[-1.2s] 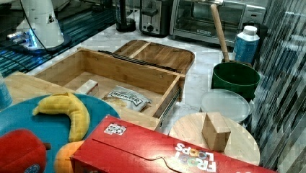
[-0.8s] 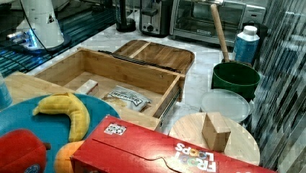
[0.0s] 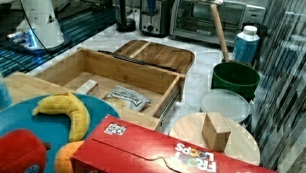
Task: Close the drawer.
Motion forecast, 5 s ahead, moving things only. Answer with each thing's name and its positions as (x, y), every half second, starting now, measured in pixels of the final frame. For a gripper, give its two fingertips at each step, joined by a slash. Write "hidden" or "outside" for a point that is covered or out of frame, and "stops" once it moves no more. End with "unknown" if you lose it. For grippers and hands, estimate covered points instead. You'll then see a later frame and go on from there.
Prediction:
wooden drawer with black handle: (110, 89) (110, 89) (110, 89) (110, 89) (110, 89) (102, 95) (94, 101) (87, 107) (77, 115) (66, 124) (60, 129)
robot gripper: (151, 13)/(153, 13) (155, 22)/(158, 22) (160, 31)/(162, 31) (158, 40)/(160, 40) (152, 50)/(154, 50) (142, 59)/(145, 59) (132, 68)/(136, 69) (122, 77)/(126, 78) (116, 87)/(120, 88) (109, 97)/(114, 99) (106, 103)/(110, 104)

